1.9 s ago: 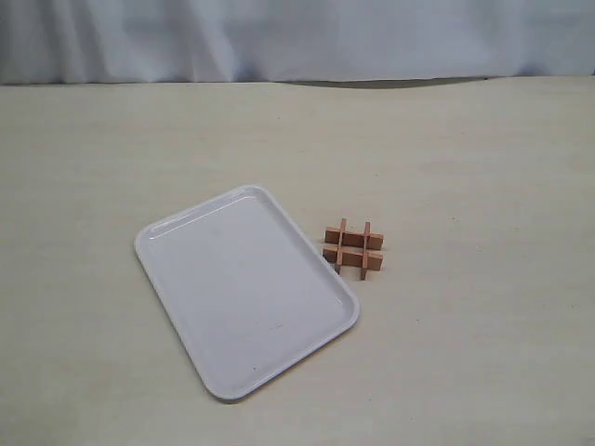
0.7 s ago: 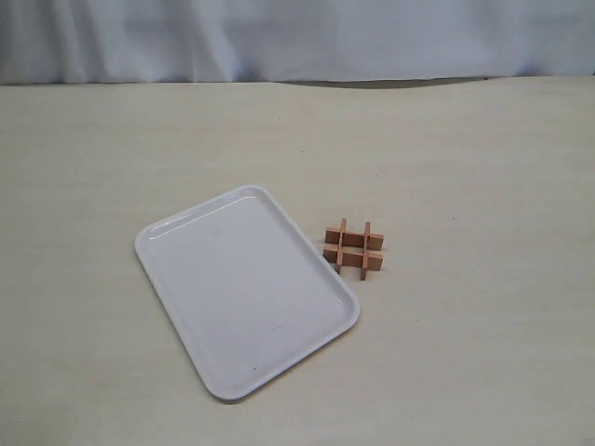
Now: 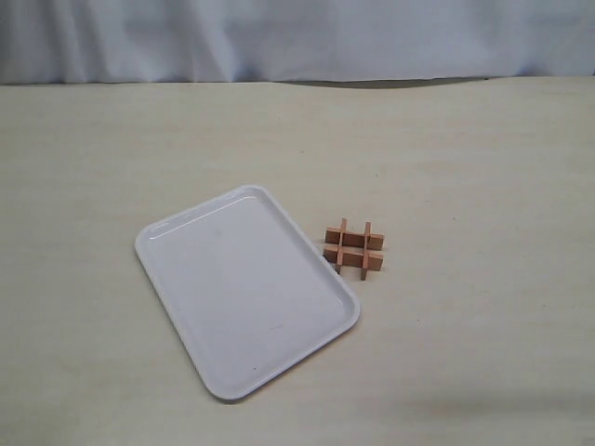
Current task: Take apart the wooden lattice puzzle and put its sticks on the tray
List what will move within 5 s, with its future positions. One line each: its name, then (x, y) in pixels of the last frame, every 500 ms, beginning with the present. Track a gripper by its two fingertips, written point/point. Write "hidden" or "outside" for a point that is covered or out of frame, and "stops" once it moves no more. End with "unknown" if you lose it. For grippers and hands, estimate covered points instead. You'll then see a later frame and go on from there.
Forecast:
notched wooden stick: (365, 251) (365, 251) (365, 251) (365, 251) (365, 251) (365, 217) (298, 206) (176, 245) hidden hidden (192, 281)
robot's right gripper: outside (463, 263)/(470, 261) (415, 261)/(454, 262) (422, 254)/(453, 258) (421, 249)/(445, 253) (442, 238)/(448, 238) (383, 168)/(388, 169) (252, 216)/(257, 215) (259, 229)/(266, 228) (277, 158)/(327, 145) (420, 230)/(473, 209)

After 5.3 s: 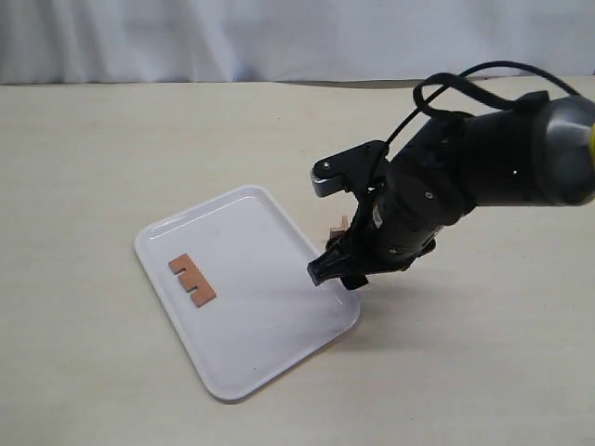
notched wooden stick: (348, 244) hidden hidden hidden (337, 238) (272, 239) (207, 241) (208, 249) (213, 265) (213, 272) (213, 272)
robot's right gripper: (405, 250)/(456, 240) (394, 247)/(419, 243) (412, 236)/(438, 235) (417, 240)/(442, 241) (424, 239)/(430, 239) (419, 179)/(425, 179) (292, 220)/(297, 218) (289, 228)/(293, 227) (275, 233)/(316, 230) (360, 187)/(413, 167) (434, 237)/(493, 209)

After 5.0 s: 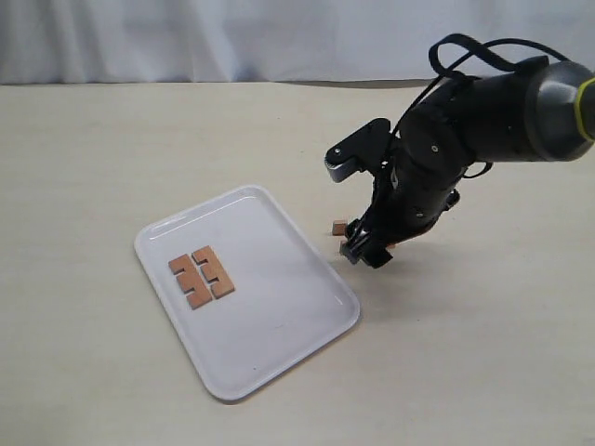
notched wooden stick: (368, 243) (368, 243) (368, 243) (364, 245) (319, 239) (266, 232) (255, 243) (255, 258) stops
notched wooden stick: (361, 226) (361, 226) (361, 226) (361, 226) (360, 231) (360, 237) stops
robot's right gripper: (434, 237)/(493, 209) (437, 227)/(480, 202) (444, 240)/(486, 220) (427, 249)/(461, 230) (440, 240)/(444, 238) (352, 205)/(356, 202) (319, 224)/(331, 220) (303, 209)/(347, 185) (426, 229)/(480, 219) (427, 239)/(470, 233) (439, 231)/(471, 229)

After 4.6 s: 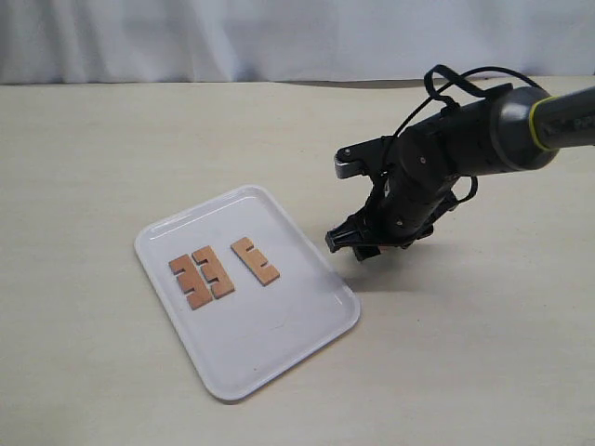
notched wooden stick: (360, 239) (361, 236) (355, 214) (252, 215) (219, 222) (220, 228) stops
robot's right gripper: (427, 237)/(468, 232) (444, 231)/(466, 230) (449, 214)/(466, 213) (350, 181)/(366, 177) (311, 187)/(326, 186) (299, 195)/(337, 191) (320, 167)/(365, 155) (454, 222)/(458, 220) outside outside outside

